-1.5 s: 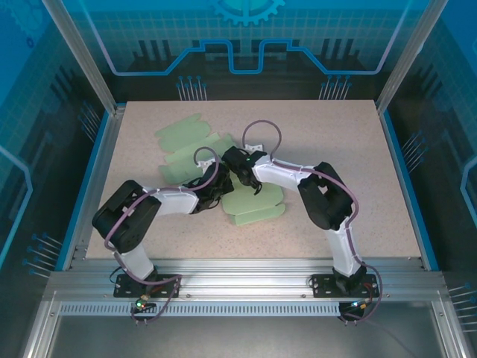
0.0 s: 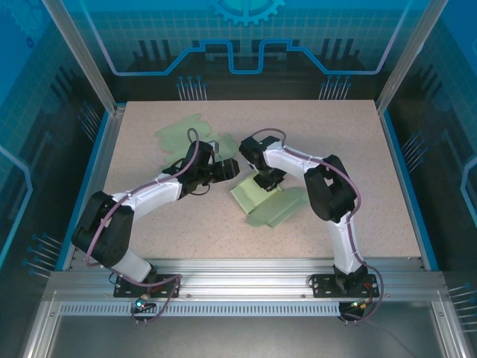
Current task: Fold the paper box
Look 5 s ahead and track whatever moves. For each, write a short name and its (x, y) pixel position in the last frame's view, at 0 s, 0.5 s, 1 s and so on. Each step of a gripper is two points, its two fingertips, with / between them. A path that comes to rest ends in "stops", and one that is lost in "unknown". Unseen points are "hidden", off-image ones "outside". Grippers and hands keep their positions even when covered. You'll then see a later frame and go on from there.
green paper box: (267, 198) (263, 195) (260, 191) (257, 188) (256, 190) (254, 191) (251, 191) (250, 190) (250, 190) (250, 194) (250, 197)
robot's left gripper: (219, 172)/(236, 168) (226, 186)/(241, 184) (225, 186)/(238, 185) (218, 183)/(235, 180) (212, 181)/(227, 179) (210, 182)/(223, 180) (211, 180)/(225, 178) (214, 180)/(227, 178) (216, 181)/(229, 180) stops
robot's right gripper: (274, 187)/(277, 185) (270, 186)/(277, 180) (271, 180)/(273, 178) (270, 183)/(274, 178) (258, 176)/(271, 164) (265, 165)/(289, 156) (261, 192)/(288, 194) (254, 187)/(281, 190) (255, 181)/(281, 188) (262, 185)/(279, 190) (271, 175)/(275, 176)

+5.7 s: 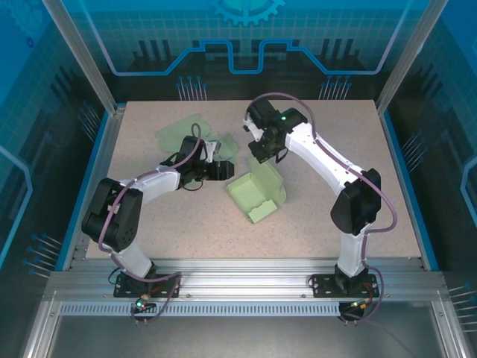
green paper box: (258, 189) (260, 187) (262, 185) (267, 172) (266, 172) (265, 172) (265, 172) (265, 170) (265, 171) (265, 168) (266, 167)
robot's left gripper: (219, 171)/(233, 171) (227, 175)/(240, 177) (233, 183)/(240, 184) (243, 190)/(251, 189) (240, 186)/(250, 185) (242, 184)/(250, 183) stops
robot's right gripper: (261, 155)/(262, 154) (254, 145)/(266, 137) (297, 193)/(317, 193) (292, 206)/(309, 211) (287, 185)/(302, 191) (280, 180)/(290, 184) (276, 178)/(287, 180) (287, 180)/(301, 184) (277, 176)/(287, 179) (280, 180)/(288, 181) (286, 183)/(289, 182)

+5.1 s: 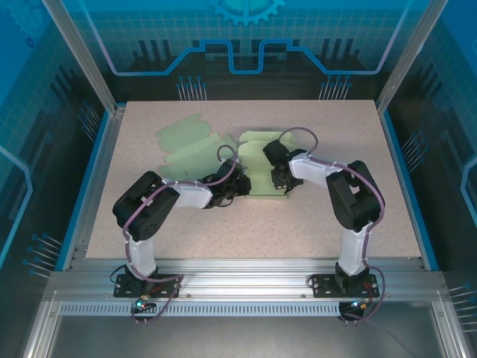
green paper box: (266, 166) (266, 164) (266, 163) (266, 163) (264, 165) (262, 168) (261, 169) (258, 170) (254, 172) (251, 173) (249, 173)
robot's left gripper: (245, 184)/(247, 184) (245, 183)/(246, 183) (244, 182)/(246, 182) (243, 182)/(245, 181) (239, 181)/(246, 179) (240, 176)/(245, 175) (240, 173)/(244, 172) (233, 182)/(239, 182) (231, 184)/(236, 184) (229, 185)/(231, 185) (219, 185)/(229, 187)
robot's right gripper: (286, 182)/(289, 182) (287, 180)/(288, 180) (287, 180)/(288, 180) (285, 181)/(287, 180) (282, 182)/(283, 181) (277, 190)/(289, 186) (275, 193)/(291, 188) (266, 184)/(285, 181) (283, 179)/(304, 179) (297, 174)/(319, 177) (297, 176)/(319, 179)

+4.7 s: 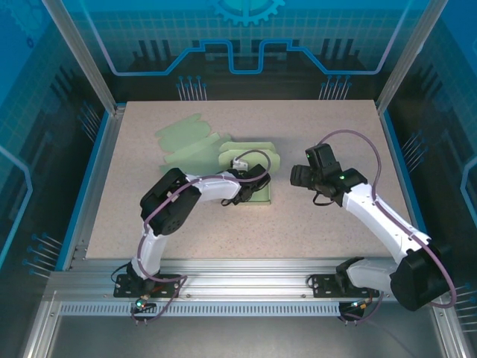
green paper box: (250, 173) (249, 173) (249, 174) (249, 174) (250, 172) (256, 173) (260, 166) (260, 160) (259, 159) (257, 163) (254, 170)
robot's left gripper: (223, 184)/(229, 185) (221, 184)/(234, 186) (219, 167)/(240, 170) (215, 158)/(234, 163) (221, 160)/(231, 162) (229, 161)/(235, 163) (238, 153)/(242, 153) (241, 142)/(245, 142) (243, 145)/(246, 146) (239, 150)/(241, 151) (237, 160)/(243, 161)
robot's right gripper: (297, 175)/(320, 178) (297, 176)/(319, 179) (284, 174)/(305, 173) (269, 158)/(287, 153) (265, 157)/(276, 153) (272, 160)/(272, 160) (281, 153)/(282, 153) (281, 145)/(281, 145) (278, 153)/(282, 152) (277, 156)/(279, 156) (276, 167)/(277, 167)

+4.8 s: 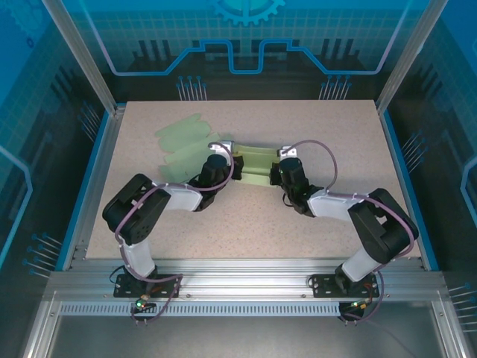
green paper box: (256, 166) (253, 177) (253, 183) (253, 183) (253, 183) (253, 183) (253, 184) (252, 184) (249, 185) (247, 185) (244, 177)
robot's left gripper: (238, 156)/(241, 157) (234, 169)/(245, 170) (228, 188)/(242, 187) (222, 194)/(238, 193) (209, 199)/(228, 200) (210, 155)/(235, 155) (220, 164)/(245, 164) (218, 185)/(235, 184) (222, 186)/(234, 183) (223, 183)/(230, 181) (223, 179)/(224, 178)
robot's right gripper: (276, 163)/(278, 163) (275, 174)/(276, 174) (275, 188)/(277, 187) (276, 188)/(278, 188) (276, 191)/(288, 190) (288, 169)/(317, 169) (268, 167)/(292, 168) (268, 184)/(289, 184) (266, 187)/(285, 189) (262, 186)/(281, 189) (256, 181)/(270, 188)

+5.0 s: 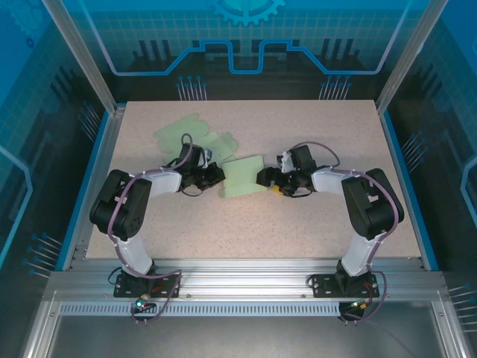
green paper box: (244, 177) (244, 173) (246, 172) (260, 177) (267, 182) (270, 186) (271, 190) (272, 193) (274, 200) stops
robot's left gripper: (223, 179)/(224, 178) (224, 177)/(224, 177) (219, 181)/(226, 177) (247, 185)/(261, 207) (250, 179)/(261, 200) (254, 184)/(261, 198) (250, 188)/(255, 200) (251, 192)/(254, 197) (246, 197)/(256, 220) (249, 185)/(263, 205) (242, 195)/(256, 198)
robot's right gripper: (256, 182)/(271, 189) (251, 173)/(260, 179) (254, 170)/(259, 174) (271, 175)/(275, 182) (273, 181)/(278, 189) (275, 180)/(283, 192) (296, 167)/(309, 180) (300, 175)/(316, 187) (294, 187)/(309, 201) (290, 191)/(305, 204) (289, 198)/(302, 208)

